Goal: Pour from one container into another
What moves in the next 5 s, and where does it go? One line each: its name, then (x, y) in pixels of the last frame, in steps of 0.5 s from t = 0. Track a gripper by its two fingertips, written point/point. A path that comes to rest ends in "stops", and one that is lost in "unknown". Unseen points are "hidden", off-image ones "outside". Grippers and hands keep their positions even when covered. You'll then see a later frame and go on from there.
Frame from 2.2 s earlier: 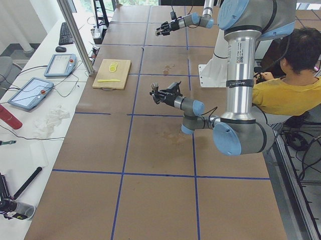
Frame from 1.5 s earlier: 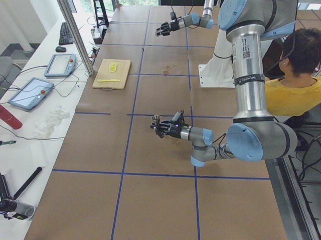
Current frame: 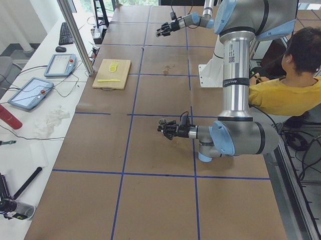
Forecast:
steel jigger: (162, 126) (164, 126) (164, 126) (163, 123) (161, 120) (159, 119) (158, 120) stops
robot's left gripper: (157, 130)/(158, 128) (158, 133)/(159, 131) (159, 129)/(160, 127) (160, 124)/(161, 121) (157, 122)/(158, 120) (154, 122)/(155, 120) stops

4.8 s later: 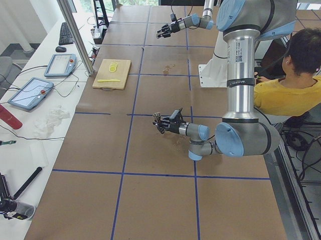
small clear glass: (159, 35) (159, 35) (159, 35) (159, 35) (159, 35) (159, 35) (159, 36) (159, 37) (160, 38) (160, 41) (160, 44)
robot's left gripper: (153, 123)/(154, 121) (153, 124)/(155, 121) (152, 124)/(155, 121) (152, 126)/(157, 119) (152, 123)/(158, 115) (152, 121)/(159, 112) (147, 118)/(155, 108) (128, 119)/(137, 111) (109, 132)/(118, 122) (107, 143)/(116, 130) (112, 145)/(120, 131)
robot's right gripper: (156, 36)/(156, 33) (156, 37)/(156, 33) (156, 36)/(156, 33) (156, 36)/(156, 33) (157, 37)/(156, 34) (157, 37)/(156, 34) (157, 37)/(157, 34) (157, 38)/(157, 35) (157, 40)/(157, 36) (157, 44)/(157, 41) (157, 45)/(157, 42)

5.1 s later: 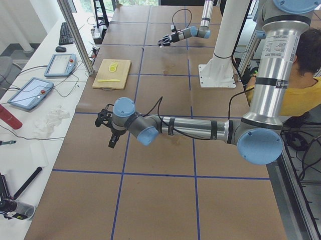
robot's right gripper: (157, 45)/(157, 43) (157, 47)/(157, 44) (157, 47)/(157, 44) (157, 47)/(157, 44) (158, 47)/(158, 44) (158, 47)/(158, 44) (158, 48)/(158, 44) (158, 48)/(158, 43) (159, 47)/(159, 42) (161, 42)/(160, 38) (162, 37)/(161, 32)

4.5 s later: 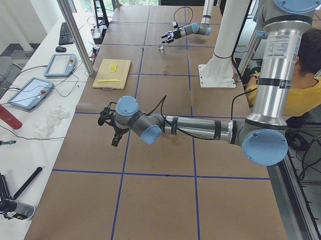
robot's left gripper: (116, 143)/(123, 129) (118, 144)/(125, 129) (119, 145)/(127, 131) (116, 153)/(127, 140) (119, 161)/(128, 147) (128, 162)/(135, 146) (144, 174)/(150, 157) (146, 178)/(153, 161) (136, 175)/(145, 158) stops
robot's right gripper: (161, 43)/(160, 38) (162, 37)/(161, 33) (160, 33)/(159, 29) (152, 27)/(151, 22) (148, 19)/(146, 14) (154, 11)/(152, 8) (158, 8)/(155, 5) (158, 6)/(156, 3) (162, 7)/(159, 3) (161, 7)/(160, 3) (162, 8)/(162, 5)

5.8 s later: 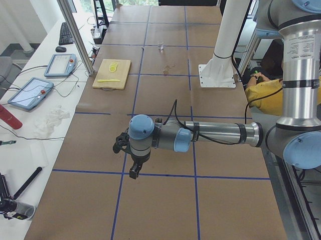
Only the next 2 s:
robot's left gripper: (136, 176)/(144, 159) (136, 176)/(144, 159) (134, 173)/(143, 157) (133, 171)/(142, 154) (132, 166)/(142, 150)

